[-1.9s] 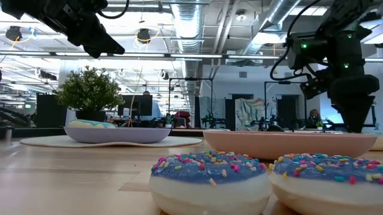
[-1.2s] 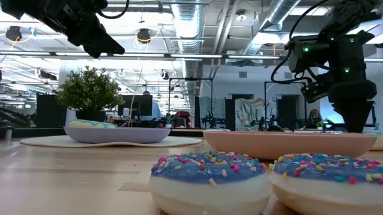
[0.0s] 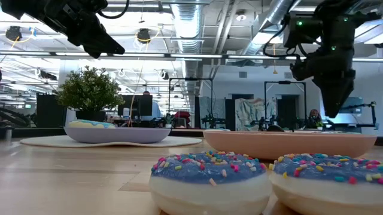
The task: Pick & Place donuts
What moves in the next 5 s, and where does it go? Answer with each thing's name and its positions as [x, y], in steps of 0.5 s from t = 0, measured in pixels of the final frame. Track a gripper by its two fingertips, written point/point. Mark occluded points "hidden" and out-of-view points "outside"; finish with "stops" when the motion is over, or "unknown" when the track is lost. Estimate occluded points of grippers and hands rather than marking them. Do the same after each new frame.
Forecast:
green-iced donut: hidden hidden hidden hidden hidden [337, 134] [260, 110] [164, 79] [134, 111] [136, 117] [137, 120]
robot's left gripper: [125, 52]/[125, 52] [124, 52]/[124, 52] [124, 53]/[124, 53] [124, 53]/[124, 53] [124, 53]/[124, 53] [124, 53]/[124, 53] [124, 53]/[124, 53] [124, 48]/[124, 48] [106, 37]/[106, 37] [100, 41]/[100, 41] [99, 43]/[99, 43]
robot's right gripper: [328, 115]/[331, 117] [339, 123]/[343, 123] [339, 131]/[342, 131] [344, 148]/[346, 145] [333, 140]/[337, 139] [333, 140]/[335, 140] [248, 78]/[252, 85] [170, 83]/[175, 88] [141, 112]/[147, 115] [143, 119]/[150, 121] [143, 118]/[152, 121]

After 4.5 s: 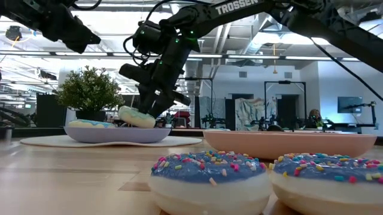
green-iced donut: [136, 117] [137, 120] [133, 128] stops
robot's left gripper: [100, 41]/[100, 41] [99, 43]/[99, 43] [99, 43]/[99, 43] [98, 43]/[98, 43] [100, 37]/[100, 37] [105, 43]/[105, 43] [134, 49]/[134, 49] [169, 53]/[169, 53] [184, 52]/[184, 52] [214, 50]/[214, 50] [229, 66]/[231, 65]
robot's right gripper: [143, 119]/[150, 121] [143, 118]/[152, 121] [140, 115]/[153, 119] [158, 95]/[167, 101] [171, 61]/[171, 62] [191, 80]/[191, 80] [255, 80]/[255, 80] [276, 89]/[276, 89] [276, 99]/[276, 99] [280, 98]/[280, 98] [290, 89]/[290, 89]

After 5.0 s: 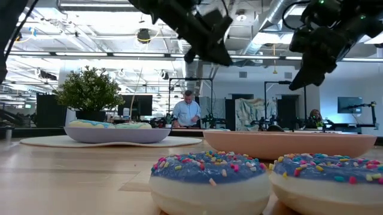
robot's left gripper: [229, 66]/[231, 65] [216, 100]/[226, 98] [211, 119]/[222, 117] [204, 122]/[214, 121] [201, 134]/[211, 135] [206, 130]/[216, 130] [213, 132]/[221, 132] [211, 132]/[217, 133] [210, 126]/[216, 126] stops
robot's right gripper: [290, 89]/[290, 89] [290, 88]/[290, 88] [285, 86]/[285, 86] [284, 85]/[284, 85] stops

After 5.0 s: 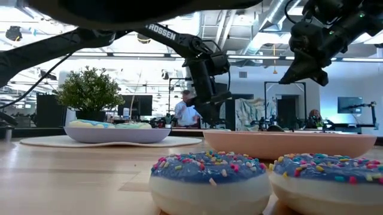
light blue iced donut: [217, 134] [217, 134] [217, 134] hidden hidden [217, 134] [217, 134] [217, 126] [212, 116] [207, 106] [198, 99]
robot's left gripper: [211, 124]/[217, 124] [214, 124]/[220, 123] [212, 131]/[218, 132] [213, 131]/[219, 132] [212, 131]/[218, 132] [212, 131]/[218, 132] [212, 131]/[216, 131] [210, 122]/[214, 123] [217, 100]/[222, 99] [222, 92]/[225, 92] [192, 88]/[194, 89]

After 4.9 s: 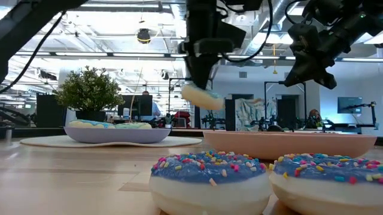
light blue iced donut: [203, 97] [176, 104] [149, 110] [136, 115] [141, 121] [141, 125] [140, 125] [137, 129] [144, 126] [145, 126] [142, 129]
lavender plate: [118, 135] [118, 135] [118, 135] [118, 135] [119, 135] [120, 135] [120, 135] [120, 135] [125, 135] stops
robot's left gripper: [197, 90]/[198, 91] [149, 91]/[151, 90] [134, 106]/[136, 106] [135, 113]/[137, 113] [138, 117]/[141, 117] [138, 122]/[141, 122] [134, 123]/[136, 123] [131, 131]/[134, 131] [138, 130]/[141, 129] stops
robot's right gripper: [285, 85]/[285, 85] [282, 81]/[282, 81] [278, 78]/[278, 78] stops

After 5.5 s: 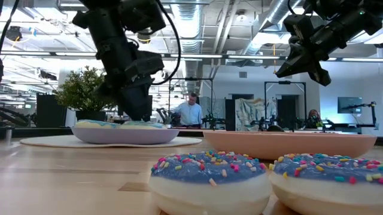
robot's left gripper: [140, 123]/[147, 122] [138, 112]/[145, 111] [151, 99]/[159, 95] [170, 77]/[179, 73] [181, 61]/[185, 58] [159, 64]/[159, 64] [80, 62]/[80, 62] [10, 77]/[6, 74] [4, 96]/outside outside outside
robot's right gripper: [277, 76]/[277, 76] [277, 76]/[277, 76] [277, 76]/[277, 76] [277, 76]/[277, 76] [271, 58]/[271, 58] [270, 55]/[270, 55] [259, 46]/[259, 46] [281, 45]/[281, 46] [289, 46]/[289, 46] stops

